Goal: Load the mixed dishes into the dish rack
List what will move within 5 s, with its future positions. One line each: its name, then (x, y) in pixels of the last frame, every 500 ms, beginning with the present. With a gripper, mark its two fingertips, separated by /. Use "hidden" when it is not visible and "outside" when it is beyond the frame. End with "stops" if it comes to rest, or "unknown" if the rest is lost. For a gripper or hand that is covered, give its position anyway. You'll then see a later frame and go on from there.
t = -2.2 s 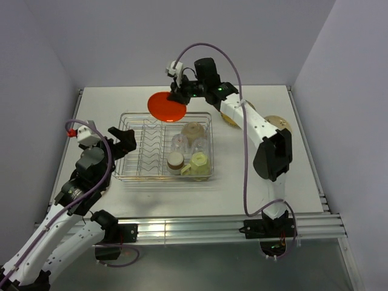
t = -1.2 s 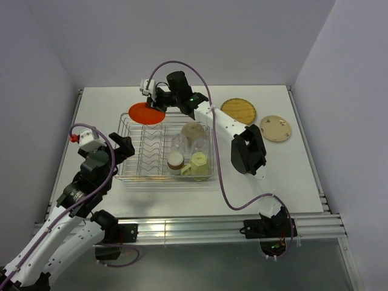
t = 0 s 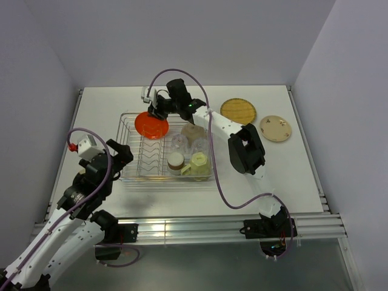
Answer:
cream plate with dark patch: (94, 182) (94, 182) (94, 182) (94, 182) (93, 174) (93, 157) (94, 147) (93, 141) (88, 126) (120, 107) (156, 110)
robot's left gripper: (109, 158)/(127, 146) (91, 155)/(105, 137) (86, 184)/(87, 162) (92, 203)/(92, 182) (91, 196)/(90, 177) (90, 170)/(90, 155) (94, 161)/(94, 151) (96, 159)/(96, 159) (77, 139)/(77, 138) (118, 122)/(118, 121) (150, 127)/(151, 127)
robot's right gripper: (147, 116)/(148, 110) (150, 115)/(152, 106) (172, 122)/(173, 112) (179, 133)/(180, 124) (186, 127)/(188, 119) (193, 125)/(195, 118) (197, 126)/(199, 119) (197, 128)/(198, 121) (193, 137)/(193, 129) (172, 115)/(176, 112) (168, 106)/(176, 104)

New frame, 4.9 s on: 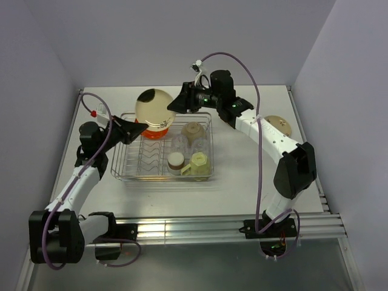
cream plate with dark patch: (155, 110) (160, 113) (158, 116) (154, 120) (149, 121) (146, 116) (150, 125) (151, 130) stops
robot's left gripper: (146, 125)/(146, 125) (151, 128)/(151, 127) (149, 132)/(151, 125) (121, 137)/(134, 128) (111, 148)/(126, 138) (109, 150)/(124, 139) (109, 150)/(124, 139) (109, 150)/(125, 139) (114, 144)/(129, 134) (130, 136)/(142, 128) (134, 134)/(145, 126)
robot's right gripper: (167, 107)/(175, 105) (171, 105)/(174, 104) (171, 108)/(171, 108) (165, 106)/(165, 106) (152, 110)/(152, 110) (149, 103)/(149, 103) (151, 114)/(151, 114) (153, 124)/(154, 118) (165, 110)/(169, 102) (240, 95)/(245, 97) (255, 105)/(261, 108)

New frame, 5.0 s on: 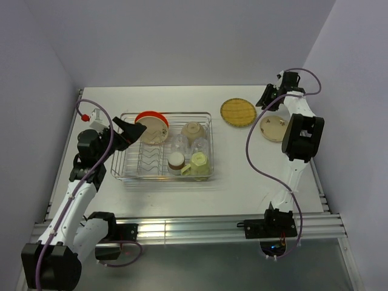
yellow woven plate: (238, 112) (238, 112) (232, 113) (231, 91) (207, 83) (166, 101) (144, 120) (146, 118) (146, 129) (148, 137) (149, 138)
robot's left gripper: (134, 134)/(145, 127) (135, 135)/(145, 127) (135, 135)/(145, 126) (136, 133)/(146, 125) (135, 134)/(146, 126) (124, 130)/(138, 123) (109, 134)/(125, 127) (106, 141)/(122, 133) (107, 142)/(123, 135) stops
robot's right gripper: (256, 106)/(261, 108) (252, 114)/(256, 117) (247, 114)/(247, 114) (247, 98)/(247, 98) (232, 83)/(232, 83) (184, 93)/(184, 93) (157, 110)/(157, 110) (156, 104)/(156, 104) (155, 117)/(155, 117) (154, 125)/(154, 125) (153, 130)/(155, 121)

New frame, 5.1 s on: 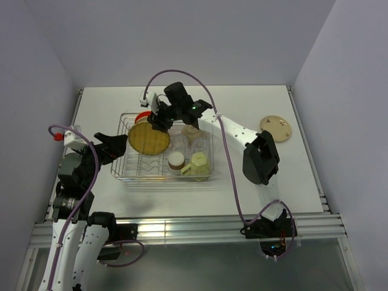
beige floral plate: (275, 129) (275, 129) (275, 129) (275, 129) (272, 127) (263, 124) (252, 109) (209, 98) (164, 118) (145, 139) (147, 135)
robot's left gripper: (109, 142)/(125, 135) (120, 143)/(135, 137) (129, 142)/(141, 136) (130, 143)/(141, 137) (131, 145)/(142, 138) (130, 145)/(142, 138) (130, 145)/(141, 138) (127, 144)/(140, 138) (115, 140)/(130, 138) (107, 149)/(124, 147) (104, 154)/(121, 151)
robot's right gripper: (153, 128)/(156, 118) (231, 106)/(240, 104) (275, 138)/(281, 145) (282, 141)/(284, 148) (282, 135)/(282, 137) (273, 134)/(273, 134) (263, 121)/(263, 121) (227, 94)/(227, 94) (172, 107)/(172, 107) (150, 125)/(150, 125) (152, 121)/(152, 121)

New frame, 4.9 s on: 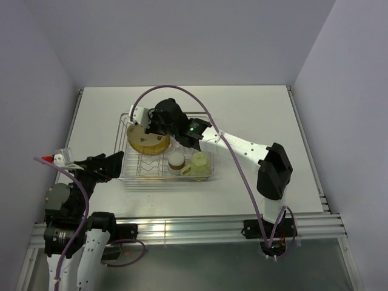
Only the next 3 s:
beige floral plate: (147, 134) (148, 138) (149, 143) (150, 147) stops
robot's left gripper: (104, 153)/(121, 150) (104, 155)/(122, 151) (105, 155)/(122, 152) (105, 155)/(122, 152) (107, 153)/(124, 149) (115, 147)/(131, 142) (116, 147)/(132, 142)
robot's right gripper: (151, 121)/(151, 121) (152, 126)/(152, 126) (151, 135)/(151, 135) (149, 142)/(151, 135) (165, 116)/(179, 98) (243, 110)/(266, 109) (256, 119)/(279, 122)

